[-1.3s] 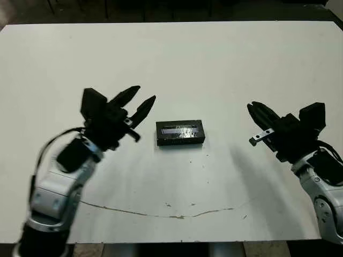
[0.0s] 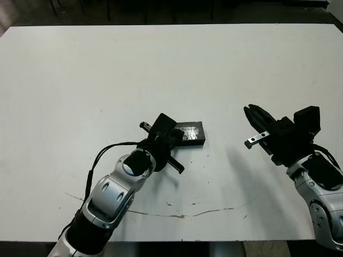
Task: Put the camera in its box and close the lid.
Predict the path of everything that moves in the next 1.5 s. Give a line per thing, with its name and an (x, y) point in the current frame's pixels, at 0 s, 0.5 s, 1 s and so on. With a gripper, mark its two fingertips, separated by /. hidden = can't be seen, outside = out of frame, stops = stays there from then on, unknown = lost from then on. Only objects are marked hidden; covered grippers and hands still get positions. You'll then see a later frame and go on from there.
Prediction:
left gripper: (181, 130)/(183, 133) (164, 113)/(167, 115) (118, 86)/(121, 87) (84, 79)/(87, 79)
right gripper: (244, 107)/(249, 104) (245, 106)/(250, 103) (249, 98)/(254, 96) (251, 89)/(256, 88)

